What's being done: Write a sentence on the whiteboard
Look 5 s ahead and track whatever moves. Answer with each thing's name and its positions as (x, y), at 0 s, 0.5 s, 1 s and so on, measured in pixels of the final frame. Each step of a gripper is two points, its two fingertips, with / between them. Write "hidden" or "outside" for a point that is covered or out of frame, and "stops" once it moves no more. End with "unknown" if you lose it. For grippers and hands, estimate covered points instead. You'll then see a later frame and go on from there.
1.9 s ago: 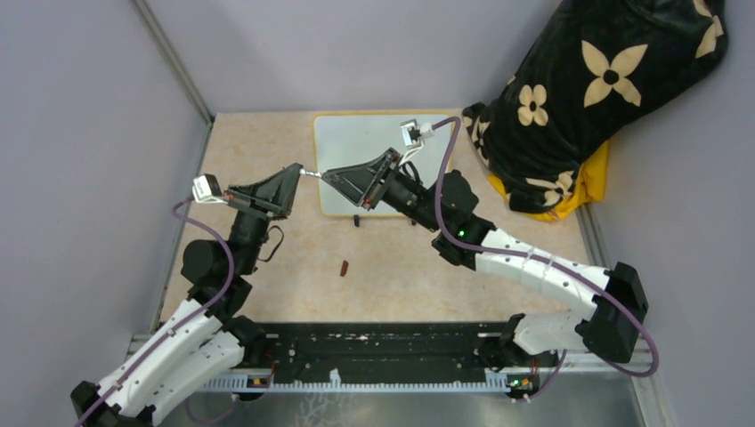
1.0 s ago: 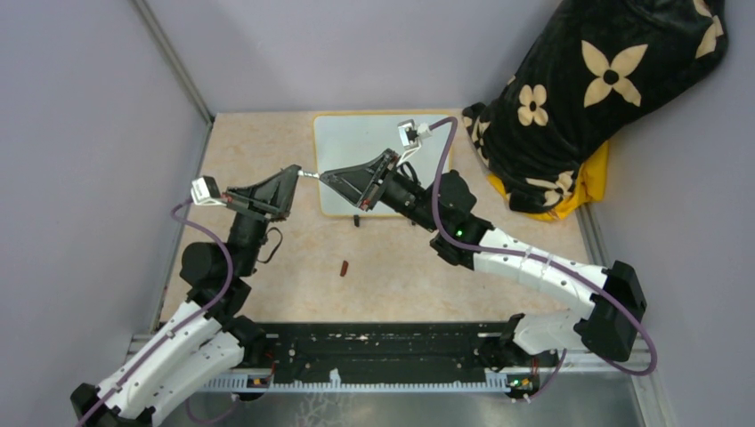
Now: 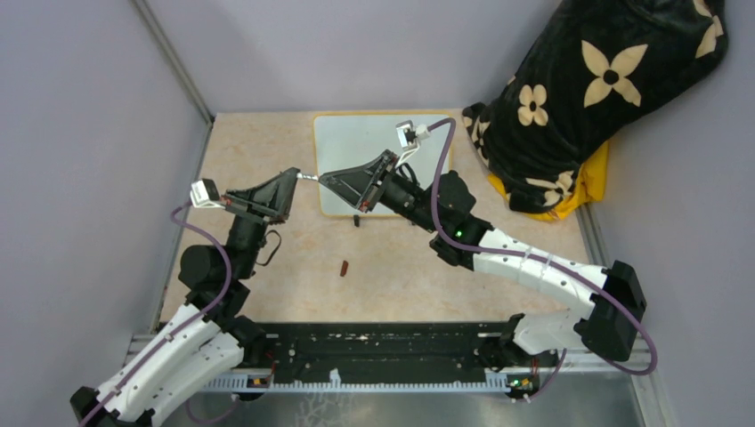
white marker pen: (314, 178) (314, 178) (314, 178) (314, 178) (314, 178) (314, 177) (313, 177) (319, 175) (371, 175) (418, 200) (431, 208)
robot's left gripper: (296, 167)/(296, 167) (296, 169)/(296, 169) (297, 169)/(297, 169) (297, 168)/(297, 168) (297, 167)/(297, 167) (297, 167)/(297, 167) (294, 166)/(294, 166) (295, 167)/(293, 165) (284, 186)/(293, 179) (318, 207)/(346, 212) (342, 231)/(359, 232)
robot's right gripper: (320, 176)/(322, 175) (319, 176)/(323, 174) (319, 176)/(323, 173) (319, 176)/(323, 174) (319, 176)/(323, 173) (319, 176)/(324, 173) (318, 175)/(320, 174) (319, 175)/(320, 174) (379, 171)/(382, 170) (426, 205)/(430, 204) (434, 208)/(438, 207)

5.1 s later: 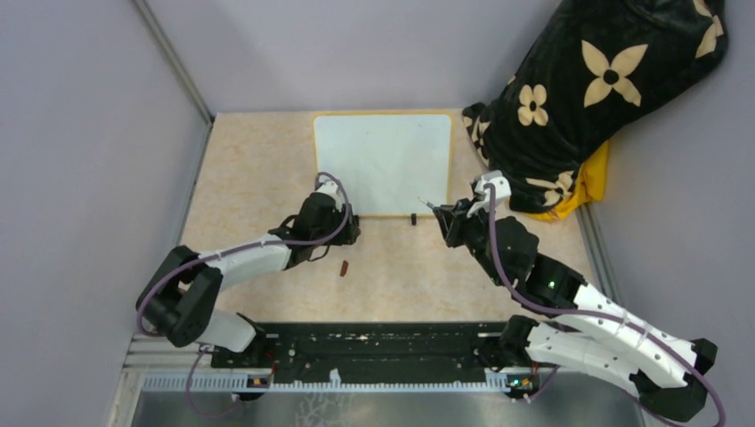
white marker pen: (433, 208) (436, 208) (436, 209) (436, 209) (436, 209) (436, 209) (435, 209) (423, 207) (413, 205) (401, 202) (385, 203)
yellow-framed whiteboard: (383, 165) (383, 165) (383, 166) (383, 174) (382, 181) stops
robot's left gripper: (343, 230)/(358, 230) (349, 222)/(363, 222) (355, 220)/(361, 220) (357, 228)/(361, 228) (359, 238)/(363, 237) (358, 240)/(367, 239) (342, 228)/(372, 225) (282, 184)/(310, 179) (302, 182)/(317, 181) (307, 183)/(314, 185) (316, 192)/(318, 193)
robot's right gripper: (437, 207)/(440, 206) (439, 207)/(442, 206) (440, 208)/(444, 207) (441, 208)/(445, 207) (440, 209)/(444, 208) (441, 208)/(444, 208) (440, 208)/(443, 207) (425, 207)/(428, 206) (419, 204)/(422, 203) (408, 203)/(411, 202) (389, 203)/(393, 201)

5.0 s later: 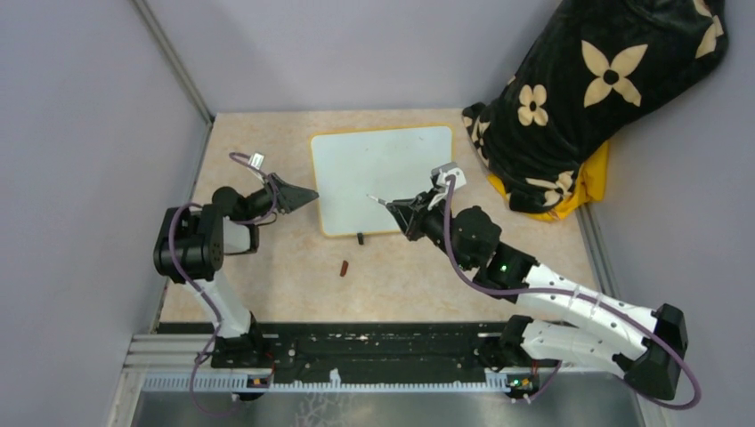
white marker pen: (385, 203) (376, 197) (367, 186) (358, 174) (350, 173) (344, 168) (341, 163) (344, 160) (346, 164) (350, 170) (354, 166)
robot's right gripper: (389, 203)/(392, 201) (380, 197)/(383, 196) (371, 185)/(374, 184) (358, 172)/(361, 171) (348, 169)/(351, 168) (342, 166)/(346, 165) (341, 159)/(344, 158) (344, 157)/(347, 157) (347, 165)/(350, 164) (351, 168)/(354, 167) (353, 162)/(356, 161)

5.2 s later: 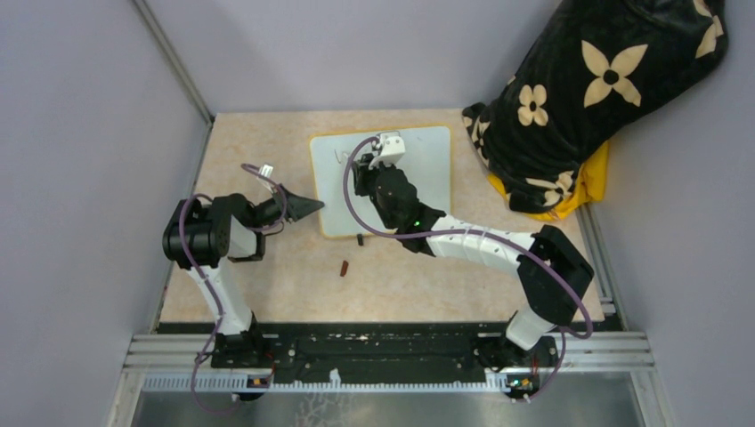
robot's right gripper: (354, 161)/(357, 161) (354, 160)/(357, 160) (355, 161)/(359, 161) (354, 165)/(357, 165) (349, 179)/(353, 179) (349, 180)/(353, 179) (361, 162)/(364, 162) (357, 157)/(361, 157) (355, 162)/(358, 162) (355, 164)/(358, 164) (352, 171)/(355, 170)

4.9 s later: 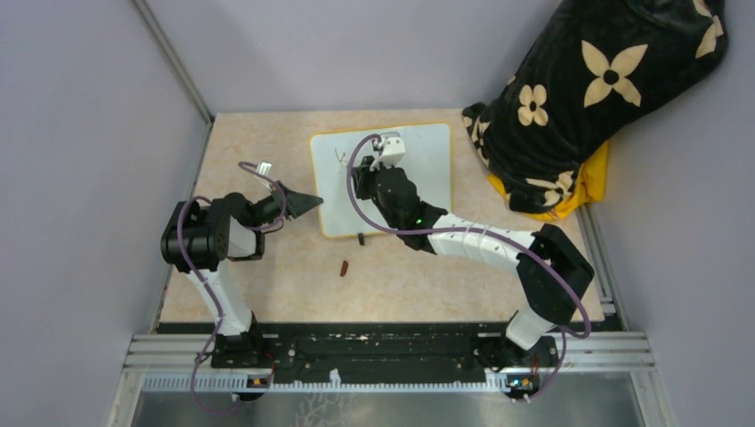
white marker pen: (354, 169) (351, 181) (357, 173) (366, 165) (372, 160) (373, 167) (377, 170) (371, 177) (364, 180) (358, 180) (359, 173)
robot's left gripper: (322, 198)/(322, 198) (322, 198)/(322, 198) (322, 198)/(322, 198) (320, 196)/(322, 197) (299, 180)/(305, 182) (252, 148)/(267, 131) (271, 160)/(287, 153) (293, 171)/(303, 174) (314, 190)/(315, 190) (319, 189)/(320, 190) (321, 191)/(321, 191)
robot's right gripper: (352, 169)/(356, 168) (349, 182)/(353, 182) (357, 173)/(361, 172) (366, 163)/(370, 162) (376, 160)/(379, 159) (377, 165)/(380, 164) (382, 170)/(386, 169) (375, 176)/(379, 175) (369, 177)/(372, 176) (362, 180)/(365, 179) (362, 170)/(366, 169)

